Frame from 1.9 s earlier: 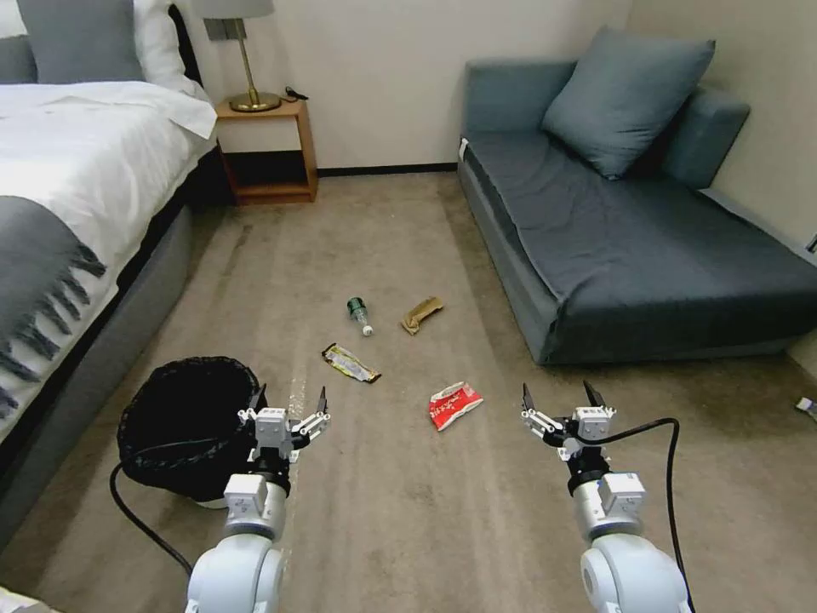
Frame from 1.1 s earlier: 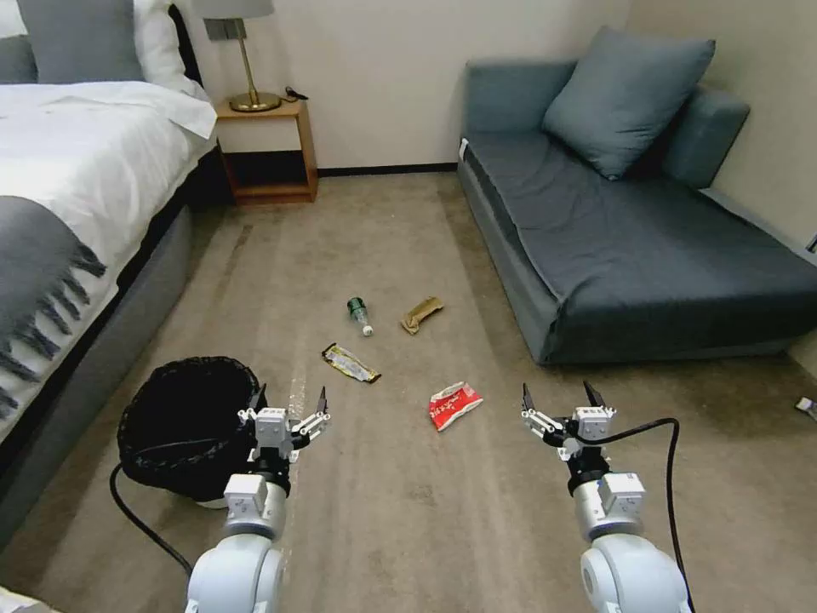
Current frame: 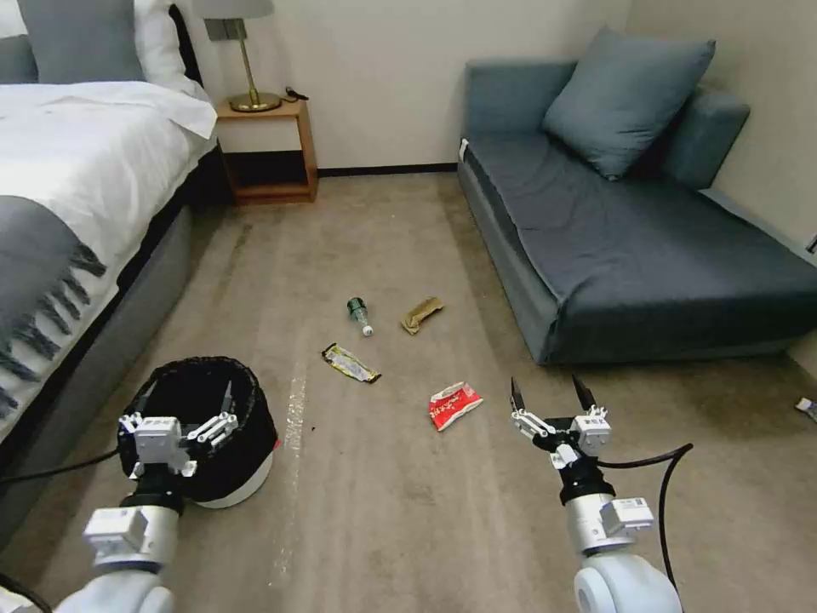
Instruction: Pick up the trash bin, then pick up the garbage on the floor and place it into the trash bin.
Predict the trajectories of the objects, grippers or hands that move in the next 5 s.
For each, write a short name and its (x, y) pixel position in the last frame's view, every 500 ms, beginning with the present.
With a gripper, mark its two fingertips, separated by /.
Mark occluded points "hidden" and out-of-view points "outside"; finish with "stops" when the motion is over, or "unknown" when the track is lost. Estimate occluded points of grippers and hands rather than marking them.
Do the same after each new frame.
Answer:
trash bin with black liner: (197, 432) (197, 432) (197, 432) (197, 432) (197, 432) (193, 428) (184, 419) (180, 421) (183, 439) (186, 443) (184, 447)
red and white wrapper: (453, 405) (453, 405) (453, 405) (453, 405) (453, 405) (453, 405) (453, 405) (453, 406) (454, 410) (454, 421) (456, 441)
yellow and silver wrapper: (350, 364) (350, 364) (350, 364) (350, 364) (350, 364) (350, 364) (350, 364) (349, 365) (349, 368) (347, 378) (345, 394)
crumpled brown paper: (421, 314) (421, 314) (421, 314) (421, 314) (421, 314) (421, 314) (421, 314) (421, 315) (421, 317) (421, 324) (422, 336)
plastic bottle with green label: (359, 314) (359, 314) (359, 314) (359, 314) (359, 314) (359, 314) (359, 314) (359, 315) (359, 317) (356, 324) (355, 337)
robot's left gripper: (160, 385)/(232, 385) (129, 377)/(190, 384) (77, 384)/(137, 385) (93, 405)/(147, 401) (127, 413)/(155, 408) (144, 416)/(147, 416) (136, 386)/(140, 385) (125, 398)/(129, 398) (131, 412)/(135, 412) stops
robot's right gripper: (575, 379)/(515, 381) (575, 391)/(516, 392) (583, 392)/(524, 391) (584, 391)/(524, 390) (582, 389)/(522, 388) (582, 390)/(522, 389) (581, 388)/(522, 388) (564, 388)/(506, 393) (559, 390)/(502, 401) stops

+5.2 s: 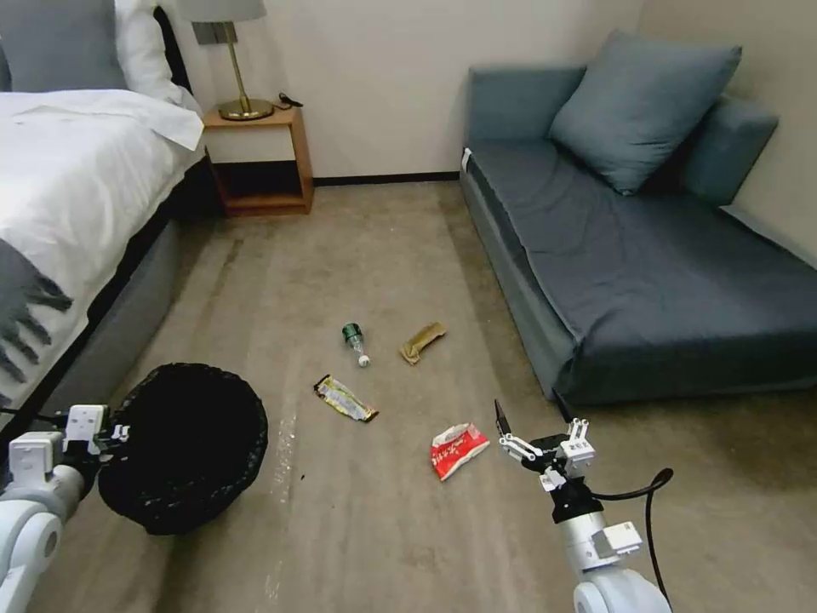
trash bin with black liner: (183, 448) (179, 455) (176, 462) (179, 475) (184, 488) (185, 494) (186, 498) (186, 495) (187, 490) (181, 490) (167, 493)
red and white wrapper: (457, 450) (460, 471) (462, 492) (463, 501) (463, 501) (460, 497) (417, 455) (274, 431) (207, 456) (191, 493) (164, 529)
yellow and silver wrapper: (345, 400) (343, 416) (340, 433) (340, 439) stops
crumpled brown paper: (423, 341) (423, 354) (424, 368) stops
plastic bottle with green label: (355, 342) (353, 356) (352, 369) stops
robot's left gripper: (129, 415)/(133, 415) (128, 416)/(132, 415) (122, 425)/(126, 425) (123, 438)/(127, 438) (127, 455)/(131, 455) (131, 459)/(135, 459) (129, 464)/(133, 464) (133, 459)/(137, 459) (132, 454)/(137, 454) (134, 452)/(138, 452) (103, 461)/(107, 461)
robot's right gripper: (555, 392)/(498, 404) (546, 394)/(491, 409) (498, 441)/(462, 482) (470, 456)/(463, 507) (466, 470)/(467, 501) (464, 484)/(464, 489) (453, 453)/(453, 454) (294, 431)/(294, 431) (218, 431)/(213, 434) (245, 416)/(211, 445) (369, 402)/(328, 438)

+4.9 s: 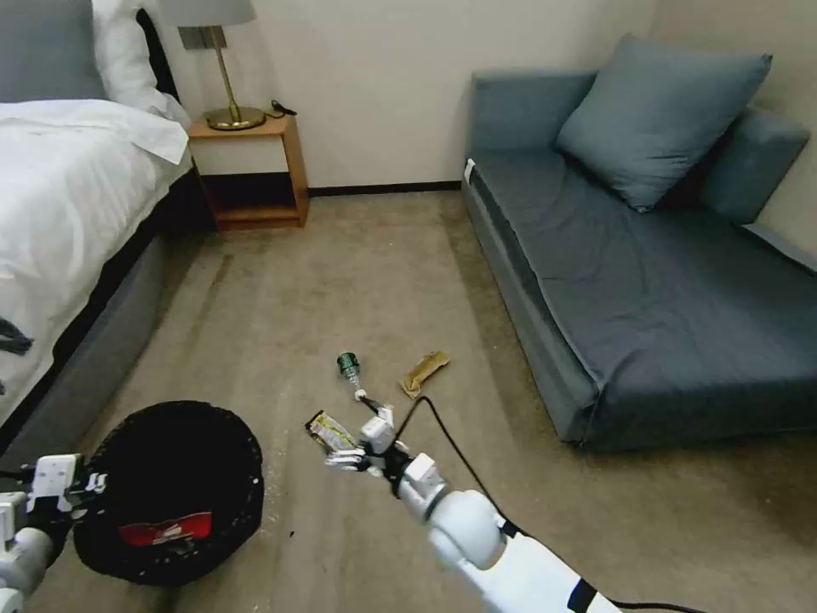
trash bin with black liner: (168, 493) (158, 493) (156, 492) (153, 493) (150, 493) (152, 492) (160, 487) (169, 480) (173, 475) (177, 474) (181, 471)
red and white wrapper: (166, 529) (156, 530) (154, 529) (152, 529) (148, 529) (150, 528) (159, 523) (170, 516) (174, 510) (178, 511) (184, 508)
yellow and silver wrapper: (340, 439) (340, 439) (340, 439) (340, 438) (346, 434) (335, 421) (305, 404) (275, 392) (218, 441) (196, 503) (194, 521)
robot's left gripper: (108, 459)/(112, 459) (97, 464)/(101, 464) (97, 457)/(101, 457) (92, 457)/(96, 457) (85, 459)/(90, 459) (89, 457)/(93, 457) (99, 456)/(103, 455) (109, 448)/(113, 448) (109, 443)/(113, 443) (117, 442)/(121, 442) (117, 440)/(121, 440)
robot's right gripper: (358, 398)/(315, 434) (372, 432)/(337, 463) (377, 442)/(346, 472) (377, 450)/(357, 471) (381, 457)/(377, 461) (359, 448)/(359, 448) (358, 400)/(358, 400) (337, 395)/(337, 395) (272, 462)/(271, 463) (218, 473)/(211, 482) (283, 422)/(250, 457)

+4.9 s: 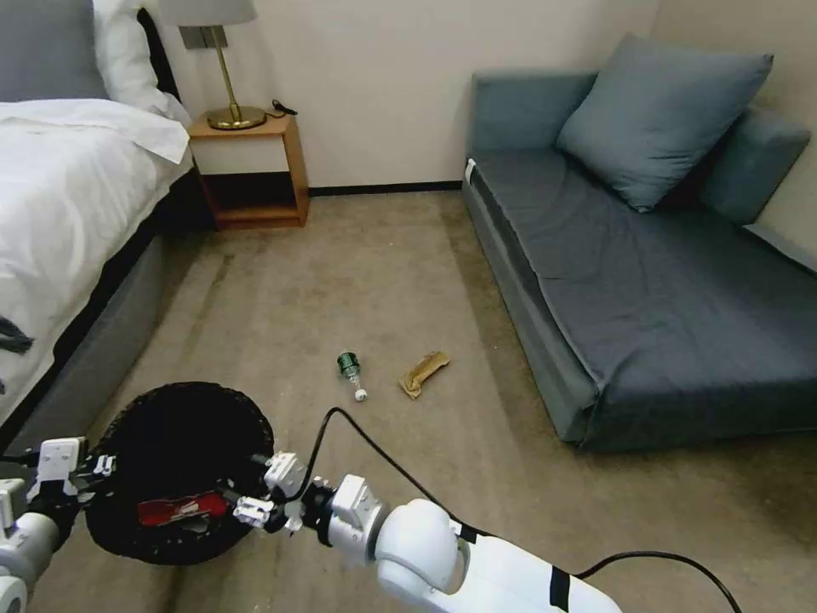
crumpled brown paper: (424, 373) (424, 373) (424, 373) (424, 400) (424, 481) (425, 498) (425, 498) (425, 498) (422, 495) (419, 492) (320, 456)
plastic bottle with green label: (351, 374) (351, 374) (351, 374) (346, 401) (336, 480) (334, 498) stops
robot's left gripper: (117, 441)/(121, 440) (121, 438)/(125, 438) (122, 441)/(126, 441) (109, 443)/(114, 442) (107, 444)/(112, 444) (108, 448)/(112, 447) (101, 452)/(105, 452) stops
robot's right gripper: (246, 453)/(221, 485) (408, 375)/(362, 408) (449, 396)/(400, 424) (441, 402)/(394, 433) (432, 408)/(387, 440) (421, 442)/(393, 492) (428, 459)/(430, 511) (426, 469)/(436, 511) (424, 487)/(429, 502) (427, 494)/(427, 495) (389, 429)/(389, 429)

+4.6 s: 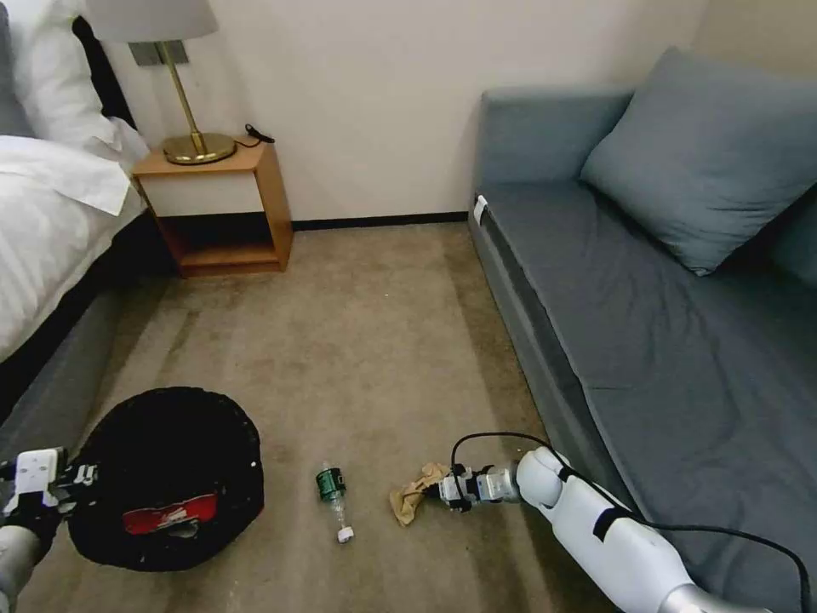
trash bin with black liner: (166, 479) (170, 478) (175, 478) (174, 477) (174, 476) (171, 475) (173, 472) (177, 469) (175, 465) (173, 465) (169, 468)
crumpled brown paper: (419, 492) (296, 448) (172, 404) (179, 439) (186, 474) (192, 485) (197, 479) (200, 476) (197, 472) (194, 471) (190, 474)
plastic bottle with green label: (334, 498) (334, 498) (334, 498) hidden hidden hidden (334, 498) (332, 516) (325, 561) hidden hidden
robot's right gripper: (425, 492)/(425, 492) (369, 416)/(369, 416) (204, 412)/(204, 412) (134, 421)/(134, 421) (156, 416)/(123, 444) (238, 381)/(185, 433) (375, 368)/(328, 406) (403, 395)/(357, 434) (390, 419)/(347, 460) (353, 505)/(310, 548) (324, 527)/(277, 566)

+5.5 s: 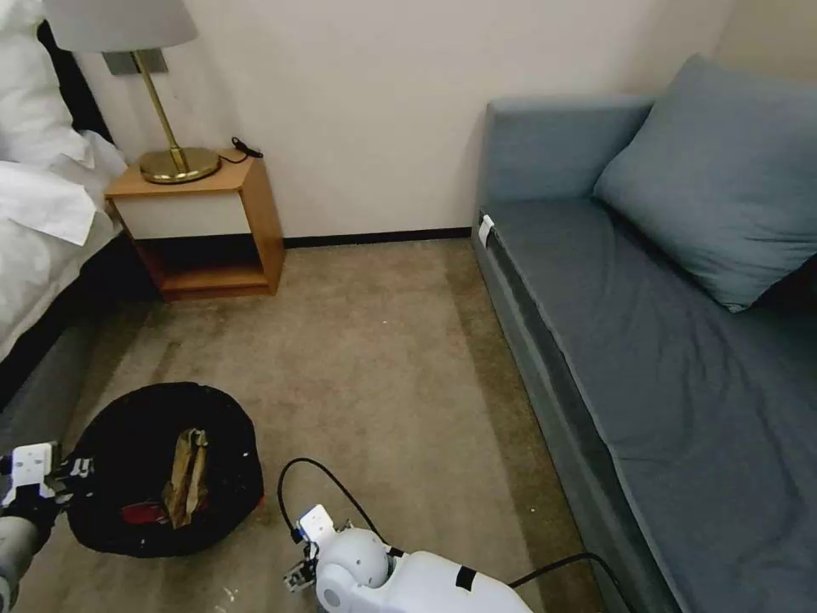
trash bin with black liner: (166, 470) (164, 470) (162, 470) (167, 470) (172, 473) (177, 476) (179, 476) (181, 476) (186, 471) (195, 464) (199, 462)
crumpled brown paper: (186, 476) (184, 476) (183, 476) (187, 478) (193, 481) (197, 484) (199, 484) (201, 483) (208, 476) (218, 470) (223, 469)
plastic bottle with green label: hidden hidden hidden hidden (252, 402) (164, 403) (167, 451) (167, 490) (163, 490) (167, 501) (172, 501)
robot's left gripper: (94, 446)/(98, 445) (92, 445)/(96, 444) (91, 445)/(95, 444) (90, 447)/(94, 446) (100, 448)/(104, 448) (107, 451)/(111, 450) (111, 452)/(115, 451) (112, 450)/(115, 449) (112, 448)/(116, 448) (120, 443)/(124, 442) (130, 440)/(134, 439)
robot's right gripper: (334, 532)/(290, 571) (340, 538)/(310, 565) (331, 550)/(320, 559) (340, 468)/(330, 473) (267, 365)/(254, 370) (150, 384)/(134, 393) (171, 395)/(148, 410) (180, 400)/(120, 442) (261, 353)/(202, 392) (468, 321)/(412, 340) (549, 358)/(485, 368)

